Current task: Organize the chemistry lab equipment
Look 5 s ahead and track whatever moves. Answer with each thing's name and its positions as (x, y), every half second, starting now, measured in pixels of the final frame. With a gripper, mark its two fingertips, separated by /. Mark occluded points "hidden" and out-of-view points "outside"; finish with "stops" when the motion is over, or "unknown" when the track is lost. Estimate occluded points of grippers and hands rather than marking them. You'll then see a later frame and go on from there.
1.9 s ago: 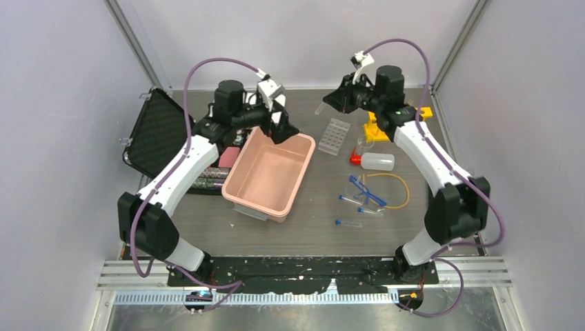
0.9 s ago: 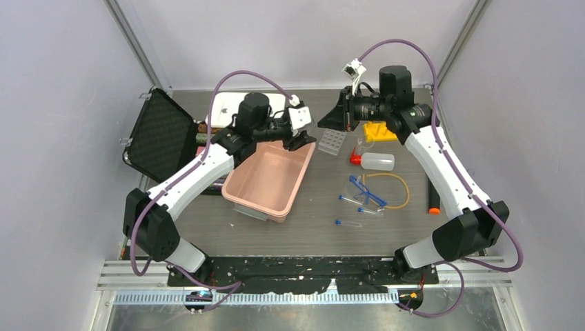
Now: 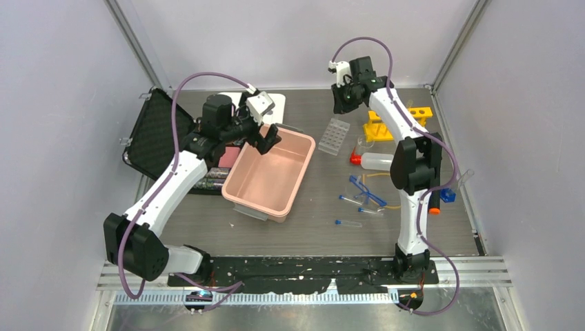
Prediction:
blue-capped test tube: (348, 223) (348, 223) (348, 223) (348, 223) (348, 223) (348, 223) (348, 223) (348, 223) (347, 214) (337, 145) (309, 126)
robot's left gripper: (263, 116)/(281, 138) (261, 116)/(280, 137) (260, 116)/(279, 137) (260, 116)/(279, 137) (260, 115)/(279, 136) (257, 113)/(276, 133) (247, 121)/(268, 141) (243, 129)/(265, 149) (243, 130)/(264, 150) (262, 128)/(277, 151) (297, 125)/(310, 142)
robot's right gripper: (335, 112)/(337, 111) (330, 114)/(332, 113) (330, 119)/(332, 118) (329, 122)/(333, 120) (323, 127)/(340, 119) (352, 159)/(361, 138) (346, 232)/(342, 212) (340, 229)/(338, 213) (342, 219)/(342, 218) (329, 137)/(330, 135) (302, 116)/(302, 115)

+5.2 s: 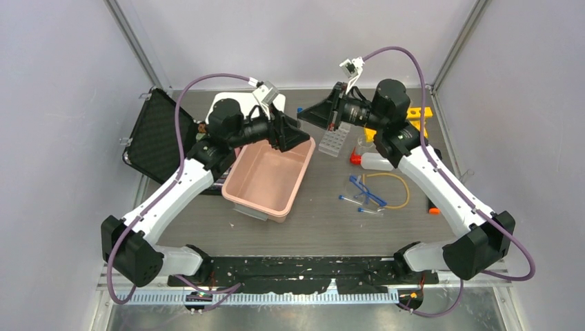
blue-capped test tube: (300, 120) (299, 127) (298, 133) (299, 138) (300, 138) (324, 118) hidden hidden hidden hidden (328, 130)
robot's left gripper: (300, 125)/(309, 134) (302, 133)/(303, 134) (297, 144)/(297, 146) (296, 148)/(297, 149) (293, 140)/(298, 157) (262, 124)/(279, 146) (251, 120)/(271, 138) (252, 116)/(272, 133) stops
robot's right gripper: (299, 114)/(300, 113) (302, 122)/(310, 112) (300, 139)/(306, 126) (297, 137)/(300, 132) (300, 135)/(301, 133) (325, 111)/(326, 110) (330, 119)/(331, 118) (327, 122)/(328, 121) (327, 126)/(328, 125) (325, 129)/(327, 127) (322, 137)/(332, 129)

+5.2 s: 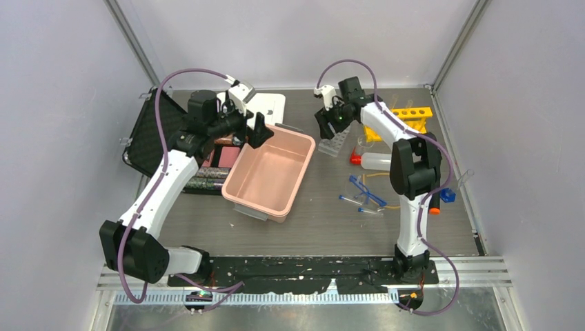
blue-capped test tube: (350, 200) (350, 200) hidden (350, 200) (353, 172) (322, 122) (306, 118) (301, 129) (302, 136) (309, 133) (324, 119)
robot's left gripper: (254, 116)/(273, 132) (251, 116)/(272, 132) (249, 114)/(270, 131) (247, 117)/(268, 133) (250, 118)/(270, 134) (288, 118)/(304, 140) (308, 119)/(316, 127) (306, 131)/(307, 133) (307, 140)/(307, 142) (305, 141)/(308, 149) (275, 122)/(291, 144)
robot's right gripper: (323, 136)/(334, 127) (344, 172)/(349, 156) (345, 205)/(348, 192) (343, 200)/(344, 194) (346, 177)/(347, 176) (322, 111)/(323, 110) (303, 112)/(304, 111) (306, 130)/(313, 118) (303, 137)/(308, 127) (306, 135)/(306, 134) (340, 111)/(341, 110)

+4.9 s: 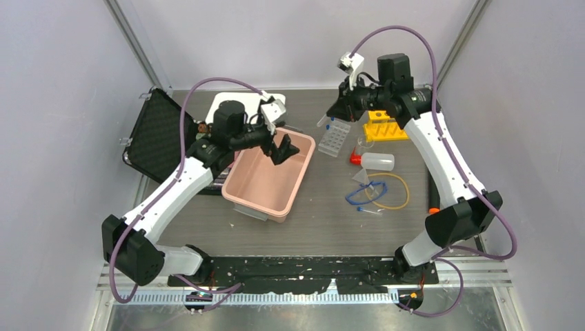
blue-capped test tube: (324, 119) hidden hidden hidden hidden hidden (343, 122) stops
robot's left gripper: (285, 125)/(300, 149) (269, 118)/(287, 138) (269, 117)/(287, 137) (269, 117)/(287, 136) (269, 116)/(287, 136) (269, 115)/(287, 135) (270, 114)/(288, 133) (269, 114)/(287, 133) (264, 121)/(282, 141) (260, 123)/(279, 143) (258, 122)/(278, 142)
robot's right gripper: (328, 113)/(329, 112) (342, 116)/(343, 115) (342, 119)/(344, 118) (342, 119)/(344, 117) (343, 120)/(344, 119) (342, 119)/(344, 118) (341, 121)/(344, 118) (341, 118)/(352, 109) (364, 196)/(368, 179) (363, 215)/(365, 201) (364, 216)/(365, 208)

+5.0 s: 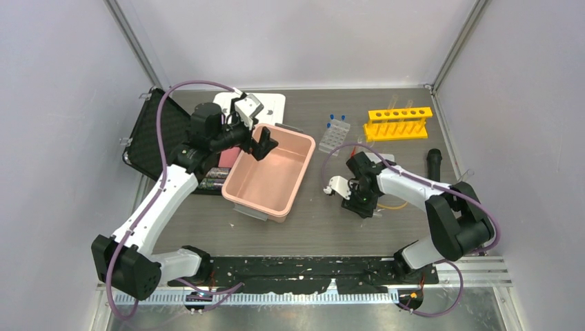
blue-capped test tube: (369, 213) (358, 186) (331, 144) (313, 118) (312, 128) (313, 138) (315, 142) hidden hidden hidden hidden
robot's left gripper: (258, 122)/(278, 142) (262, 121)/(280, 142) (300, 118)/(313, 144) (316, 125)/(318, 129) (313, 139)/(314, 140) (313, 147)/(314, 148) (309, 137)/(316, 161) (275, 121)/(291, 142) (270, 119)/(287, 139) stops
robot's right gripper: (363, 216)/(365, 207) (353, 186)/(354, 184) (319, 115)/(321, 113) (310, 110)/(311, 109) (321, 122)/(329, 110) (315, 139)/(320, 130) (319, 134)/(319, 133) (344, 120)/(345, 119) (340, 123)/(341, 122) stops

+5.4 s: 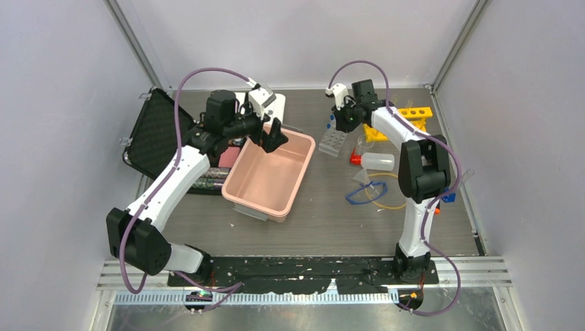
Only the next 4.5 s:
blue-capped test tube: (328, 129) (327, 128) (327, 128) (327, 128) (327, 128) hidden hidden hidden hidden (340, 125)
blue-capped test tube: hidden hidden hidden (339, 130) (339, 130) hidden hidden hidden hidden (351, 124)
clear test tube rack: (335, 138) (333, 136) (333, 136) (334, 136) (334, 136) (334, 136) (338, 135) (343, 134) stops
robot's right gripper: (338, 128)/(339, 127) (338, 127)/(339, 126) (337, 126)/(339, 125) (334, 131)/(343, 125) (338, 126)/(345, 118) (329, 147)/(335, 139) (332, 150)/(337, 142) (342, 147)/(346, 139) (346, 146)/(353, 134) (368, 137)/(377, 129)

